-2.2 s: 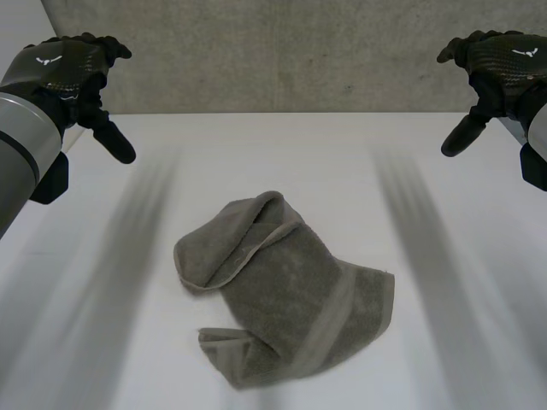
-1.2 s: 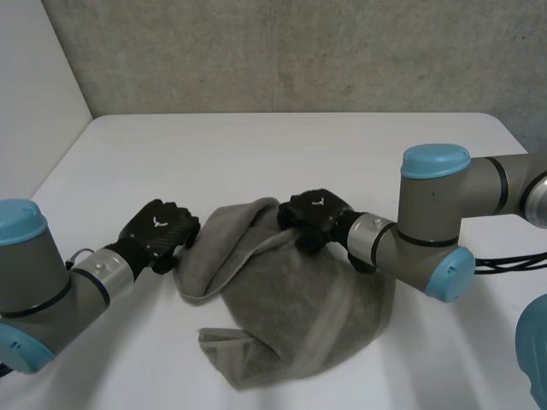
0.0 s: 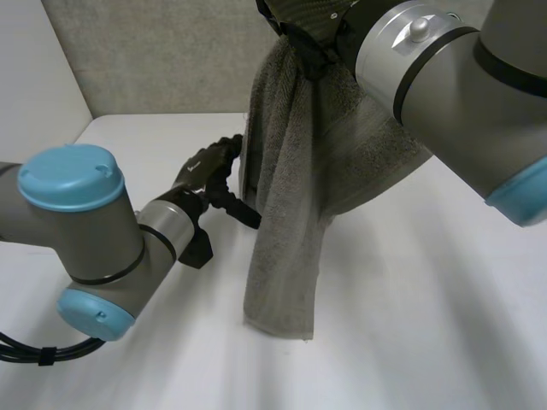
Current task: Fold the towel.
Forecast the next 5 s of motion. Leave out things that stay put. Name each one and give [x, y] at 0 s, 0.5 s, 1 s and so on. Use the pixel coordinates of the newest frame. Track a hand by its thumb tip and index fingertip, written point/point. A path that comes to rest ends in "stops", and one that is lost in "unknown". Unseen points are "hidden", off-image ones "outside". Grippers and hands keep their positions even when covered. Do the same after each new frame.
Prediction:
grey towel: [312, 171] [336, 167] [349, 170] [328, 232] [297, 238] [263, 180] [251, 205] [255, 229] [252, 228] [248, 224] [291, 190]
left hand: [258, 224]/[245, 141] [259, 217]/[256, 147] [264, 209]/[265, 183] [214, 220]/[220, 202] [169, 181]/[179, 161] [155, 143]/[164, 123] [138, 213]/[147, 193] [129, 232]/[136, 214] [128, 233]/[136, 214] [128, 233]/[136, 214] [108, 198]/[120, 169]
right hand: [313, 75]/[286, 41] [338, 82]/[305, 40] [357, 83]/[322, 34] [374, 171]/[339, 136] [381, 177]/[351, 149] [360, 153]/[332, 122] [343, 257]/[300, 209] [362, 272]/[318, 216] [365, 271]/[334, 236] [353, 261]/[339, 242] [479, 138]/[456, 120]

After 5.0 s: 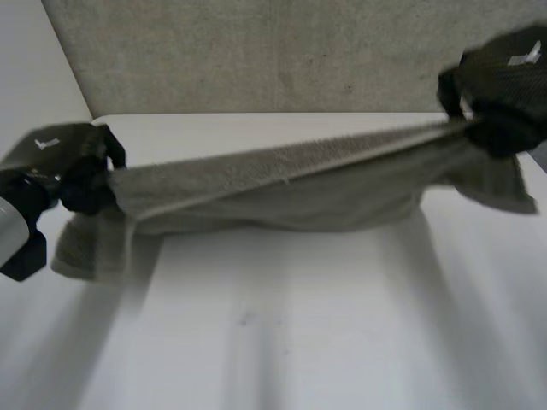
grey towel: [291, 190] [282, 260] [282, 261] [282, 261] [269, 162] [268, 145] [278, 172] [276, 128] [272, 160] [268, 184] [271, 195]
left hand: [108, 198]/[120, 169] [156, 243]/[163, 224] [152, 259]/[174, 181] [149, 255]/[156, 232] outside outside [53, 87]/[67, 68] outside outside [96, 183]/[103, 170] [89, 200]/[98, 187]
right hand: [479, 138]/[456, 120] [396, 235]/[378, 217] [399, 243]/[376, 218] [398, 251]/[373, 225] [427, 118]/[404, 95] [450, 65]/[428, 45] [457, 104]/[436, 87] outside outside [407, 231]/[395, 218] [432, 222]/[420, 207]

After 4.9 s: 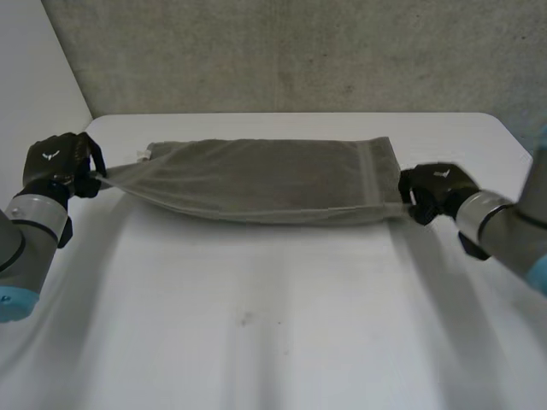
grey towel: [265, 179] [295, 258] [295, 248] [295, 244] [313, 245] [331, 246] [296, 248] [289, 249] stops
left hand: [96, 187]/[103, 175] [60, 249]/[75, 232] [137, 206]/[146, 182] [150, 203]/[156, 148] [147, 209]/[152, 131] [145, 216]/[149, 134] [145, 218]/[148, 136] [177, 230]/[190, 146] [215, 262]/[240, 208] [205, 277]/[228, 247] [193, 293]/[228, 231]
right hand: [415, 217]/[406, 202] [497, 243]/[474, 227] [450, 221]/[427, 193] [455, 228]/[429, 171] [491, 246]/[467, 192] [483, 258]/[467, 226] [258, 249]/[263, 209] [350, 291]/[320, 228] [400, 299]/[374, 234] [395, 293]/[375, 249] [389, 291]/[366, 253]

